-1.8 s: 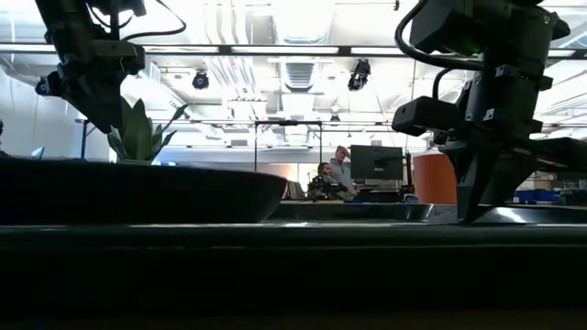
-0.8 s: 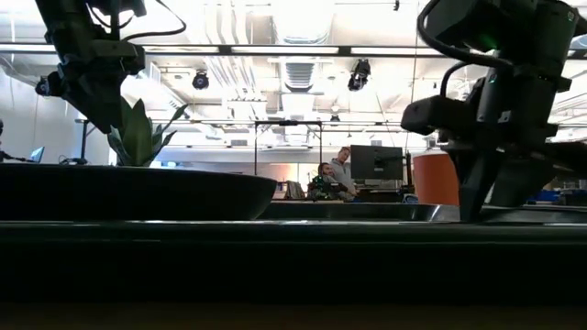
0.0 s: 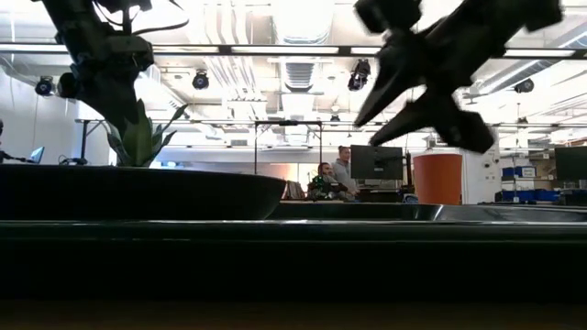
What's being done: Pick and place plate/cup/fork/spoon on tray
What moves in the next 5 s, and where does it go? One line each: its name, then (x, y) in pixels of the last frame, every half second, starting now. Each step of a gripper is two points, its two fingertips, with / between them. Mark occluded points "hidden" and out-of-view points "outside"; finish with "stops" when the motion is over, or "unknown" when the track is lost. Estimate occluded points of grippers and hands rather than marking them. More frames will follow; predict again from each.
dark round plate: (127, 193) (127, 193) (127, 193) (127, 193) (134, 193) (165, 193) (183, 193) stops
robot's left gripper: (125, 127)/(136, 121) (125, 128)/(136, 122) (134, 138)/(136, 136) (87, 176)/(87, 176) (75, 202)/(75, 202) (107, 200)/(107, 200) (173, 119)/(173, 119) (180, 98)/(180, 98) (180, 103)/(180, 103) stops
robot's right gripper: (348, 155)/(357, 168) (282, 165)/(291, 187) outside outside outside outside (410, 51)/(410, 51) (421, 101)/(421, 101) (407, 126)/(407, 127) (378, 147)/(378, 148) (340, 179)/(340, 179)

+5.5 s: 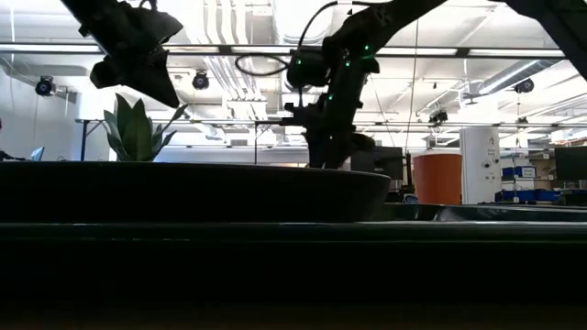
fork with wooden handle: hidden hidden hidden hidden hidden hidden (336, 120) (448, 103) (518, 145) (515, 225) (496, 228)
robot's left gripper: (176, 103)/(176, 103) (173, 90)/(173, 90) (169, 80)/(169, 80) stops
robot's right gripper: (305, 187)/(313, 189) (313, 204)/(328, 205) (310, 203)/(325, 204) (310, 212)/(326, 214) (311, 222)/(327, 224) (318, 222)/(321, 223) (322, 140)/(325, 141) (384, 126)/(389, 127) (487, 221)/(497, 223) (515, 278)/(524, 279) (501, 292)/(510, 294)

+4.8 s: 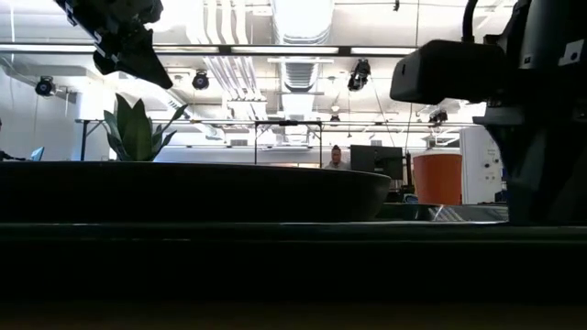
fork with wooden handle: (503, 228) (491, 228) stops
orange cup: (437, 182) (437, 182) (437, 182) (437, 182) (437, 182) (437, 182) (425, 191) (407, 193) (406, 193) (411, 193) (425, 193)
robot's right gripper: (505, 288)/(514, 290) (501, 293)/(510, 295) (485, 280)/(526, 286) (402, 124)/(421, 128) (354, 167)/(368, 168) (359, 205)/(373, 207) (351, 227)/(366, 228) (336, 212)/(349, 215) (368, 181)/(379, 178) (380, 183)/(388, 179) (399, 184)/(405, 179)

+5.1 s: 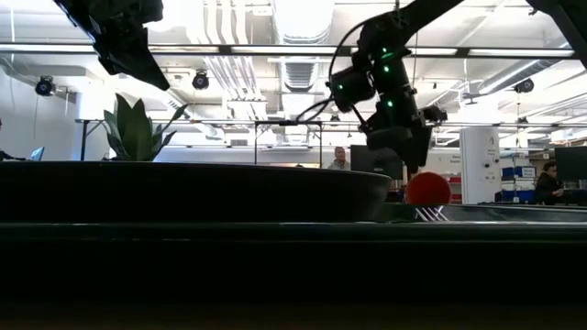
orange cup: (428, 192) (428, 192) (430, 193) (439, 194) (443, 194) (444, 194) (446, 193) stops
robot's left gripper: (167, 86)/(167, 86) (167, 85)/(167, 85) (169, 87)/(169, 87) (170, 93)/(170, 93) (170, 89)/(170, 89) (189, 70)/(189, 70) stops
robot's right gripper: (402, 187)/(408, 182) (436, 213)/(439, 206) (428, 220)/(430, 218) (391, 187)/(397, 183) (402, 174)/(413, 171) (411, 166)/(425, 169) (428, 164)/(442, 169) (442, 174)/(459, 178) (438, 187)/(455, 193) (430, 188)/(446, 195) (421, 209)/(426, 211)

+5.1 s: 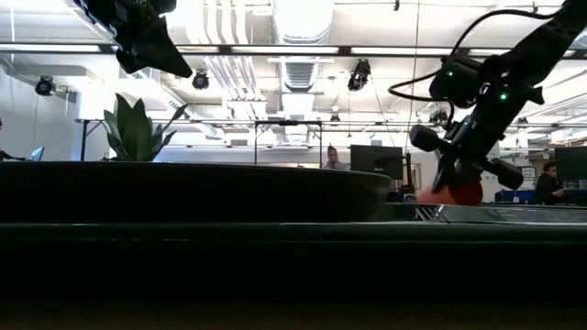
orange cup: (450, 193) (387, 135) (323, 76) (327, 104) (353, 118) (379, 140) (386, 165) (370, 174) (363, 177) stops
robot's left gripper: (190, 73)/(190, 73) (190, 73)/(190, 73) (165, 46)/(165, 46) (145, 39)/(145, 39) (148, 46)/(148, 46) (153, 51)/(153, 51) (156, 55)/(156, 55) (157, 56)/(157, 56) (157, 56)/(157, 56) (192, 61)/(192, 61) (260, 77)/(254, 76)
robot's right gripper: (418, 206)/(419, 207) (378, 122)/(378, 122) (321, 63)/(321, 63) (302, 108)/(302, 108) (334, 110)/(334, 110) (380, 162)/(380, 162) (359, 177)/(359, 177) (352, 182)/(353, 182) (308, 128)/(314, 134) (323, 64)/(329, 69) outside

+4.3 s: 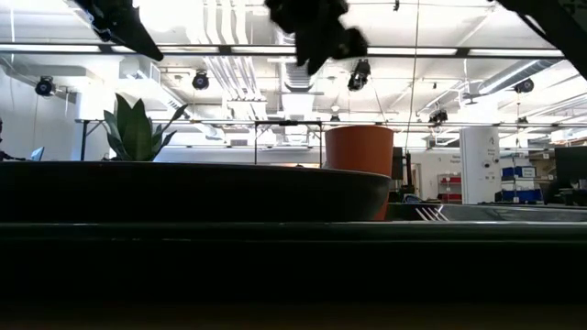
orange cup: (359, 177) (359, 177) (359, 177) (359, 177) (359, 177) (359, 177) (324, 166) (237, 138) (135, 112) (115, 157) (137, 174)
robot's left gripper: (163, 61)/(163, 61) (232, 69)/(231, 69) (294, 75)/(283, 74) (327, 94)/(313, 100) (331, 120)/(315, 127) (337, 136)/(323, 144) (337, 138)/(336, 139) (213, 105)/(212, 105) (125, 82)/(125, 82) (118, 116)/(118, 116) (133, 139)/(133, 139)
robot's right gripper: (301, 89)/(307, 96) (346, 9)/(353, 16) outside outside outside outside outside outside outside outside outside

